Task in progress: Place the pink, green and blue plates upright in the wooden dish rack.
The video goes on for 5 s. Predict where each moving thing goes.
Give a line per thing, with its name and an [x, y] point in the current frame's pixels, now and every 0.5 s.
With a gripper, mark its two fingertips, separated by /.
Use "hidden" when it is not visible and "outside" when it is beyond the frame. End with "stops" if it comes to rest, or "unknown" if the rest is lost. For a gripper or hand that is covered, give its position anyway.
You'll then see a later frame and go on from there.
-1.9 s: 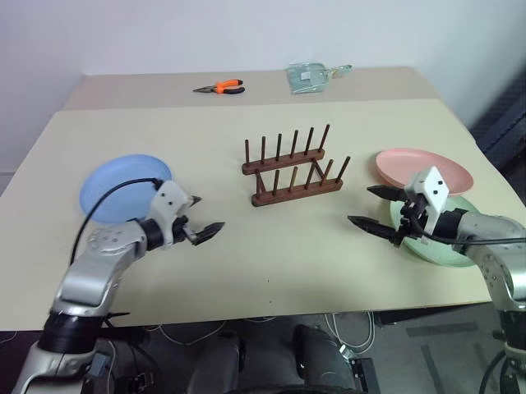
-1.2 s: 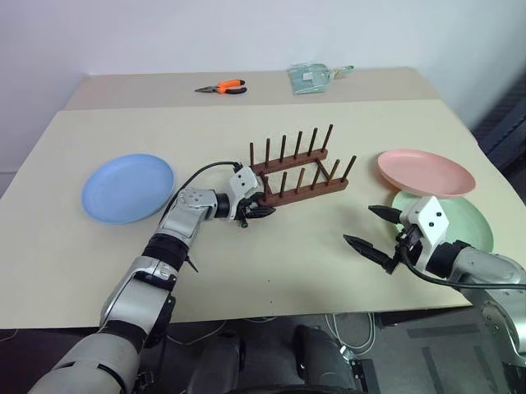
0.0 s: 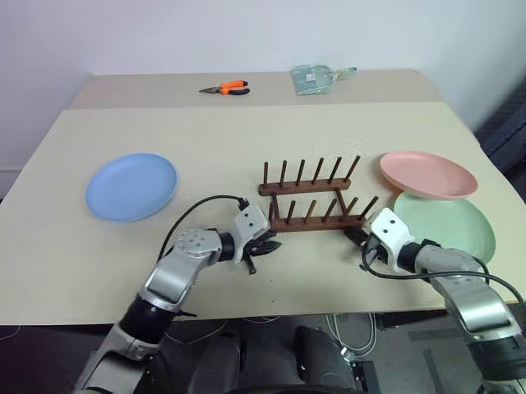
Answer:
wooden dish rack: [314, 199] [306, 177] [308, 174] [306, 173] [311, 174] stops
pink plate: [428, 175] [419, 170] [422, 171] [427, 145] [393, 102] [373, 128] [360, 146] stops
green plate: [445, 229] [435, 224] [438, 224] [436, 218] [441, 223] [442, 224] [437, 221] [439, 217] [445, 98] [355, 75] [325, 133]
blue plate: [131, 187] [122, 192] [124, 190] [122, 192] [128, 189] stops
left gripper: [282, 244]/[276, 233] [263, 225]/[251, 212] [293, 247]/[280, 220] [298, 257]/[286, 226] [293, 255]/[281, 225] [292, 254]/[280, 224] [293, 256]/[281, 226] [294, 256]/[282, 227] [293, 255]/[281, 226] [288, 253]/[276, 224] [287, 254]/[272, 220]
right gripper: [344, 231]/[351, 224] [339, 221]/[351, 204] [404, 212]/[416, 191] [420, 186]/[426, 176] [382, 136]/[391, 131] [365, 139]/[384, 128] [383, 204]/[409, 186] [403, 233]/[420, 220] [435, 91]/[444, 87] [358, 55]/[365, 54] [324, 94]/[330, 92]

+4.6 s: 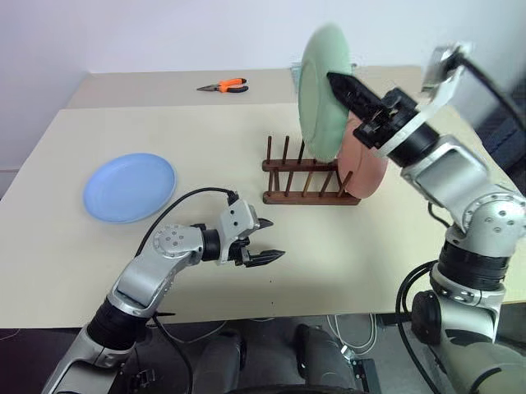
wooden dish rack: [313, 175] [311, 175] [302, 174] [311, 175] [310, 174] [304, 174] stops
pink plate: [364, 148] [361, 146] [353, 144] [362, 147] [362, 147] [356, 145] [356, 144] [357, 144] [352, 144] stops
green plate: [325, 93] [325, 144] [313, 147] [321, 148] [322, 147] [316, 146] [316, 146] [315, 146] [311, 145] stops
blue plate: [130, 187] [127, 189] [116, 193] [127, 188] [164, 165] [203, 132] [228, 84] [268, 96] [286, 116] [278, 140] [272, 144]
left gripper: [286, 252]/[274, 223] [287, 254]/[271, 219] [92, 163]/[85, 148] [106, 201]/[101, 193] [109, 167]/[99, 167] [100, 109]/[80, 117] [80, 74]/[48, 83] [214, 184]/[192, 172] [231, 207]/[212, 192] [232, 216]/[214, 199] [210, 214]/[192, 200]
right gripper: [326, 74]/[333, 71] [323, 98]/[330, 97] [299, 107]/[333, 50] [268, 172]/[288, 122] [257, 178]/[271, 139] [247, 160]/[257, 139] [231, 128]/[248, 120] [262, 92]/[270, 91] [279, 99]/[287, 97] [284, 118]/[293, 114] [362, 167]/[380, 157]

